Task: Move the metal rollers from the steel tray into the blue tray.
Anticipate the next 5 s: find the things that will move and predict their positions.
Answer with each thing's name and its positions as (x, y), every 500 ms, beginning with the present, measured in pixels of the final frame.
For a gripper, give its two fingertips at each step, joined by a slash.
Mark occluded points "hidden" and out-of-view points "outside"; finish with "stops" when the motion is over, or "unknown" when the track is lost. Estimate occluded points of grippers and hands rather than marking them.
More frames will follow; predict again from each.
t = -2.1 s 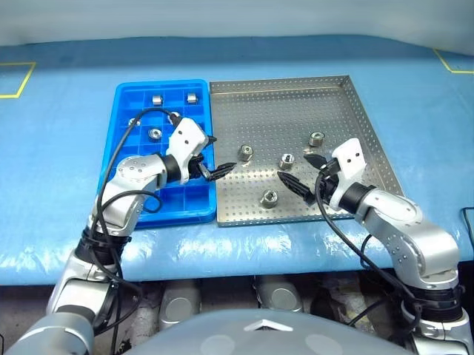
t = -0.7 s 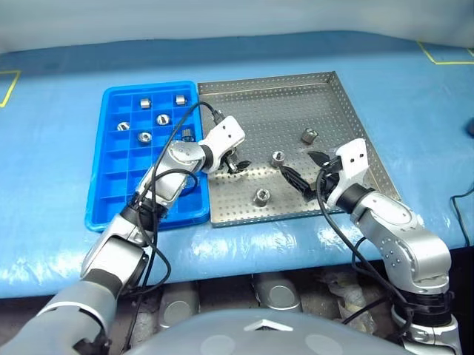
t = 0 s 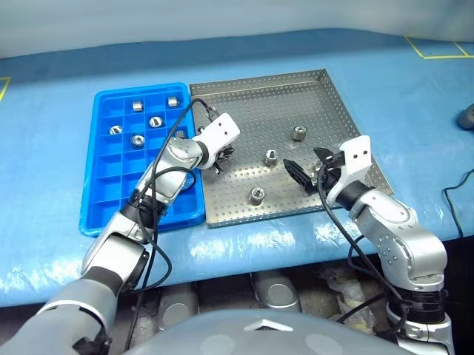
metal roller: (224, 154) (218, 150) (215, 155) (213, 154) (208, 153) (202, 153) (201, 155) (215, 151) (228, 146) (229, 145) (214, 154)
metal roller: (256, 195) (256, 195) (256, 195) (254, 195) (253, 195) (252, 195) (252, 196) (263, 198) (272, 201) (276, 203) (278, 204)
metal roller: (272, 158) (272, 158) (272, 158) (269, 157) (267, 157) (266, 157) (263, 158) hidden (294, 166) (296, 167) (301, 168)
left gripper: (235, 149)/(228, 146) (229, 146)/(221, 138) (227, 141)/(210, 133) (225, 153)/(212, 146) (221, 147)/(214, 143) (218, 139)/(209, 130) (205, 126)/(185, 113) (170, 136)/(150, 119) (167, 140)/(145, 125) (158, 144)/(134, 131) (139, 149)/(113, 137)
right gripper: (283, 159)/(313, 149) (280, 158)/(310, 149) (278, 158)/(307, 147) (277, 158)/(307, 148) (277, 158)/(307, 148) (273, 154)/(303, 144) (251, 143)/(276, 131) (225, 161)/(239, 139) (226, 154)/(238, 137) (223, 152)/(234, 138) (209, 161)/(220, 147)

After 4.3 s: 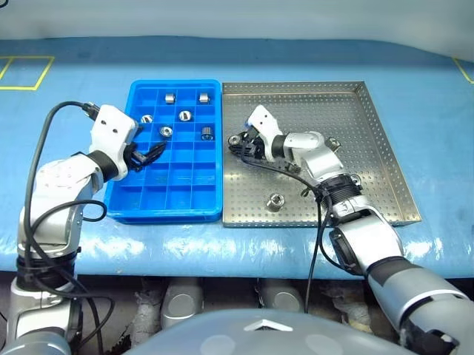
metal roller: (235, 141) (220, 150) (205, 159) (204, 164) (213, 171) hidden hidden hidden (187, 176) (206, 172) (205, 172)
metal roller: (276, 202) (277, 204) (279, 206) (280, 205) (282, 205) (272, 201) (261, 198) (255, 195) (202, 146) (150, 139) (158, 149)
metal roller: (294, 166) (299, 167) (303, 168) (304, 169) hidden hidden hidden (271, 159) (271, 159) hidden hidden
metal roller: hidden hidden (343, 207) (342, 206) hidden hidden hidden (317, 188) hidden hidden hidden
metal roller: (353, 182) (356, 185) (359, 189) (359, 189) (361, 189) hidden hidden hidden hidden hidden hidden
left gripper: (166, 143)/(143, 128) (147, 147)/(122, 134) (128, 151)/(100, 141) (134, 150)/(107, 139) (179, 143)/(156, 129) (212, 166)/(195, 151) (244, 188)/(234, 172) (264, 201)/(258, 184) (212, 149)/(202, 135) (161, 137)/(144, 126) (170, 130)/(146, 120)
right gripper: (229, 148)/(239, 135) (214, 157)/(225, 143) (200, 167)/(211, 152) (201, 167)/(214, 150) (219, 146)/(238, 121) (245, 155)/(267, 134) (270, 164)/(296, 147) (285, 170)/(313, 155) (260, 185)/(280, 167) (231, 179)/(247, 153) (239, 170)/(257, 148)

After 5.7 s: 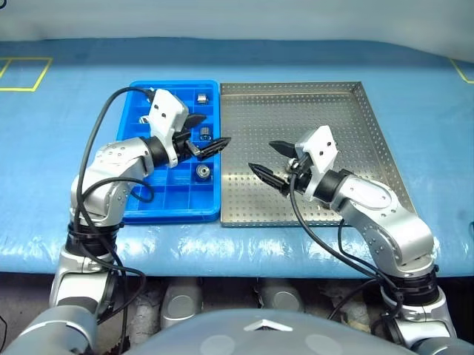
metal roller: (203, 172) (201, 172) hidden (170, 180) (172, 179) (175, 179) (182, 177) (206, 171) (213, 170) (212, 171) (205, 172)
metal roller: hidden hidden (140, 164) (125, 172) hidden hidden hidden (166, 153) (174, 151) stops
metal roller: (293, 166) (291, 163) (272, 159) (259, 158) (245, 148) (230, 138) (187, 139) (131, 170) (124, 197) (136, 194) (141, 195)
metal roller: hidden hidden (315, 186) (300, 182) hidden hidden hidden hidden hidden hidden hidden
metal roller: hidden hidden hidden (310, 163) hidden hidden hidden (354, 184) (361, 190) stops
left gripper: (231, 138)/(207, 116) (260, 149)/(239, 129) (282, 166)/(265, 146) (273, 157)/(264, 146) (261, 147)/(252, 137) (250, 137)/(240, 127) (208, 137)/(197, 126) (156, 166)/(140, 154) (145, 190)/(127, 180) (174, 173)/(148, 160) (223, 157)/(200, 141)
right gripper: (248, 163)/(269, 143) (269, 162)/(293, 146) (278, 173)/(304, 158) (284, 174)/(311, 159) (278, 170)/(305, 154) (272, 169)/(298, 152) (254, 171)/(277, 151) (214, 180)/(227, 152) (216, 182)/(227, 155) (223, 179)/(238, 153) (245, 175)/(264, 153)

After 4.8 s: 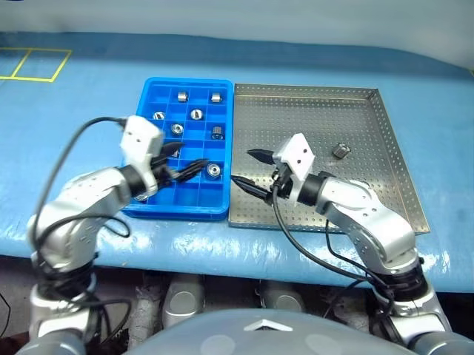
metal roller: (213, 171) (193, 173) (179, 177) (166, 183) (159, 186) (157, 187) hidden hidden hidden hidden (179, 179)
metal roller: (174, 152) hidden (128, 170) (119, 175) (111, 181) (112, 180) (120, 175) (128, 171) (132, 169) (135, 168) hidden
metal roller: (141, 195) hidden (102, 220) (95, 227) (88, 234) (89, 233) (95, 227) (102, 221) (106, 218) stops
metal roller: hidden hidden (302, 183) (304, 182) (301, 173) (301, 170) (308, 172) (314, 174) (318, 175) (322, 175) (303, 165)
metal roller: (360, 189) hidden (314, 163) (306, 160) (297, 157) (299, 158) (306, 160) (314, 162) (318, 163) (320, 164) (297, 149)
left gripper: (210, 160)/(184, 143) (242, 154)/(223, 136) (284, 187)/(273, 162) (305, 203)/(298, 176) (312, 192)/(302, 166) (310, 179)/(296, 154) (293, 167)/(278, 145) (277, 155)/(261, 135) (278, 154)/(261, 134) (278, 154)/(261, 134) (280, 153)/(266, 134)
right gripper: (230, 176)/(247, 152) (267, 175)/(291, 156) (294, 190)/(322, 177) (309, 196)/(339, 186) (311, 193)/(342, 183) (309, 186)/(339, 177) (306, 170)/(334, 163) (302, 155)/(328, 150) (306, 163)/(329, 157) (310, 170)/(330, 164) (289, 163)/(307, 154)

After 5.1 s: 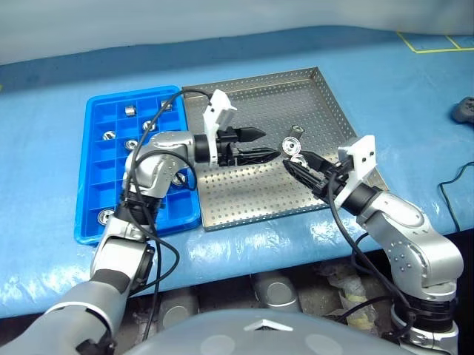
metal roller: (106, 217) hidden (111, 212) (111, 212) (112, 211) (112, 211) (113, 211) (113, 211) (113, 211) (114, 210) (119, 206)
metal roller: (298, 163) (283, 161) (285, 158) (286, 163) (287, 168) (288, 159) (287, 157) (285, 159) (288, 160) (290, 161) (276, 155)
metal roller: (291, 146) (274, 143) (275, 139) (276, 146) (276, 154) (277, 143) (276, 141) (274, 142) (277, 145) (269, 148) (215, 145)
left gripper: (281, 153)/(267, 134) (276, 143)/(262, 129) (281, 150)/(266, 135) (281, 148)/(269, 138) (281, 149)/(269, 143) (278, 151)/(262, 142) (287, 150)/(267, 142) (285, 145)/(269, 141) (286, 145)/(272, 143) (279, 147)/(265, 146) (224, 144)/(212, 141)
right gripper: (283, 160)/(301, 152) (267, 160)/(284, 147) (268, 158)/(285, 144) (270, 164)/(286, 149) (272, 171)/(286, 154) (272, 160)/(288, 145) (272, 160)/(287, 144) (270, 160)/(285, 145) (273, 162)/(288, 146) (275, 164)/(289, 147) (261, 157)/(275, 141)

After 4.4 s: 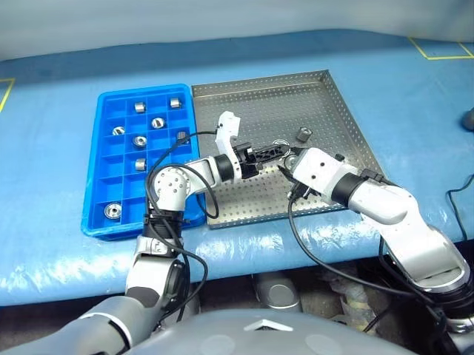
metal roller: hidden hidden (197, 173) (198, 173) (197, 173) (197, 173) (200, 173) (206, 172) (211, 171) (211, 171) (204, 172)
metal roller: (141, 163) (147, 161) (152, 159) (155, 158) (155, 158) (155, 158) (158, 156) (165, 154) (171, 152) (171, 152) (161, 156)
metal roller: (113, 211) (118, 207) (123, 203) (126, 201) (126, 201) (125, 201) (127, 200) (134, 195) (139, 193) (141, 192) hidden
metal roller: (293, 162) (279, 156) (265, 151) (255, 150) (248, 149) (240, 148) (216, 142) (191, 142) (188, 147) (193, 152) hidden
metal roller: (280, 149) (226, 145) (172, 142) (145, 149) (148, 162) (151, 175) (154, 180) (161, 177) (166, 175) (168, 175) hidden
left gripper: (290, 148)/(276, 147) (235, 145)/(223, 142) (181, 142)/(170, 137) (156, 144)/(143, 138) (161, 142)/(143, 135) (167, 141)/(143, 133) (155, 153)/(126, 142) (148, 163)/(119, 153) (148, 167)/(119, 155) (173, 159)/(147, 147) (241, 147)/(216, 134)
right gripper: (278, 166)/(292, 148) (264, 159)/(278, 142) (249, 152)/(264, 136) (239, 150)/(253, 136) (231, 149)/(246, 136) (224, 148)/(238, 137) (201, 143)/(214, 132) (177, 144)/(189, 133) (175, 146)/(189, 134) (199, 131)/(222, 117) (295, 124)/(322, 121)

